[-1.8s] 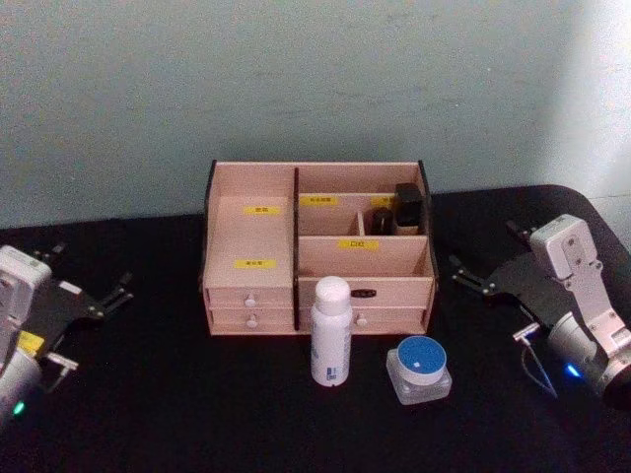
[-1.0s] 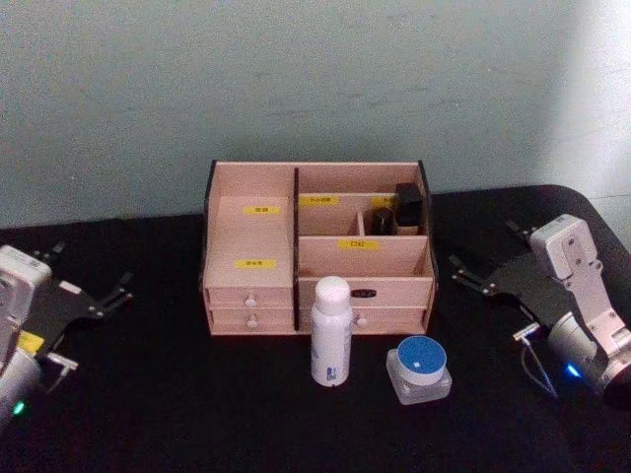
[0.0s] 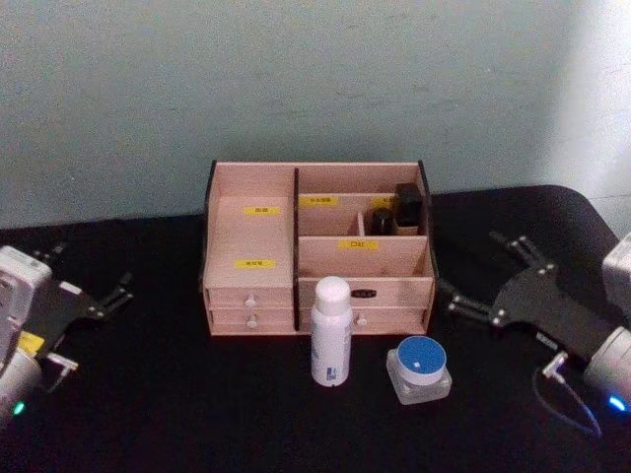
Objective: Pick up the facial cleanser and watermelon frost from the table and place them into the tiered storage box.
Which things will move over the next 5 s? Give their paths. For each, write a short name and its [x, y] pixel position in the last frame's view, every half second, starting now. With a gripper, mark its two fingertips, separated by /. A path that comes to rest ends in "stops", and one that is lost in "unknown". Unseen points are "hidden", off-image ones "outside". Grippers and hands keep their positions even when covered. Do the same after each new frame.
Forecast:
white bottle: [331, 331] [331, 331] [331, 331] [331, 331] [331, 331] [331, 331] [332, 330] [333, 327] [334, 323] [336, 305] [342, 230]
robot's right gripper: [439, 290]/[486, 243] [383, 358]/[417, 300] [346, 359]/[378, 306] [323, 347]/[356, 299] [312, 341]/[346, 296] [307, 342]/[341, 299] [308, 341]/[341, 298] [313, 332]/[334, 306] [313, 332]/[334, 306] [317, 311]/[337, 283] [323, 221]/[346, 196]

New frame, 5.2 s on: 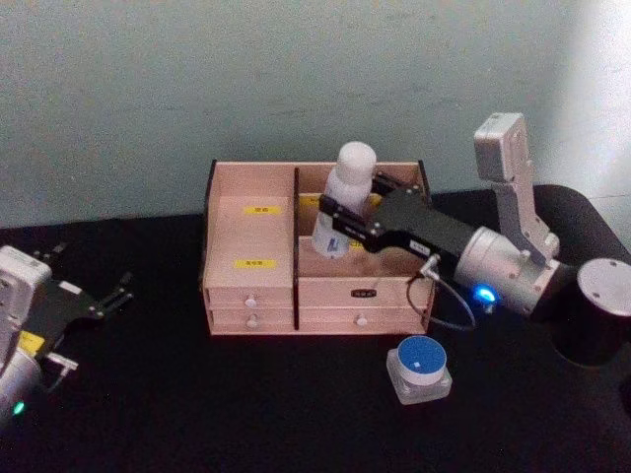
white bottle: [344, 200] [346, 191] [348, 181] [345, 189] [341, 204] stops
robot's right gripper: [326, 195]/[351, 172] [328, 180]/[354, 160] [331, 174]/[357, 156] [328, 187]/[354, 169] [325, 205]/[350, 187] [325, 207]/[350, 189] [322, 209]/[353, 186] [317, 214]/[359, 183] [331, 199]/[375, 166] [370, 233]/[412, 192] [404, 314]/[441, 266]

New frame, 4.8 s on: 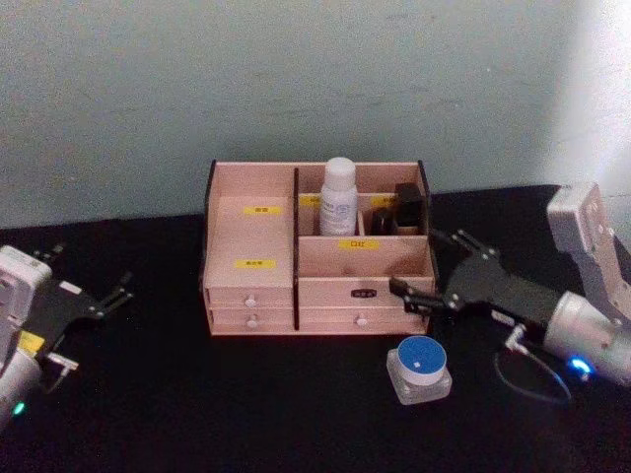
robot's right gripper: [395, 286]/[433, 241] [406, 348]/[440, 299] [407, 364]/[439, 317] [406, 375]/[437, 329] [406, 380]/[437, 335] [405, 380]/[437, 336] [405, 381]/[436, 338] [405, 380]/[435, 338] [406, 378]/[434, 340] [408, 374]/[430, 343] [406, 374]/[428, 342]

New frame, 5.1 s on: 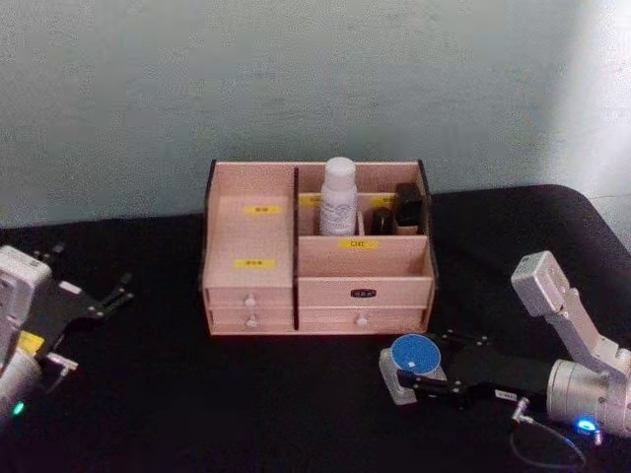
clear jar with blue lid: [412, 369] [376, 343] [335, 301] [294, 258] [272, 234] [263, 232] [259, 233] stops
robot's right gripper: [402, 374]/[423, 341] [368, 349]/[387, 313] [315, 300]/[335, 262] [277, 257]/[298, 222] [259, 233]/[283, 202] [249, 234]/[274, 204] [245, 233]/[271, 206] [246, 229]/[272, 202] [243, 233]/[274, 200] [243, 226]/[279, 187] [281, 263]/[312, 215]

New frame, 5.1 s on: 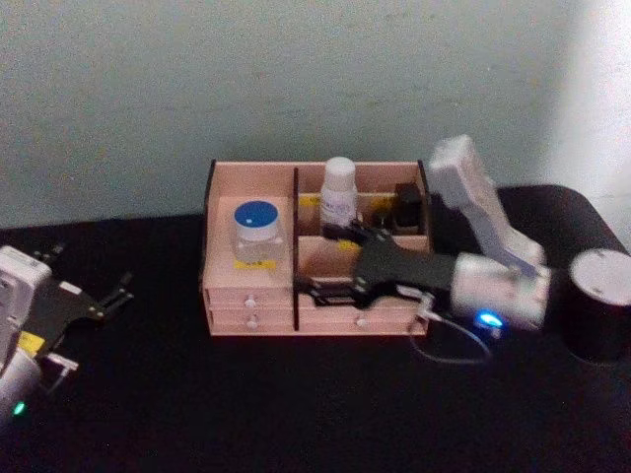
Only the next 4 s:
robot's right gripper: [300, 281]/[328, 231] [429, 261]/[473, 222] [490, 245]/[547, 222] [480, 258]/[535, 235] stops

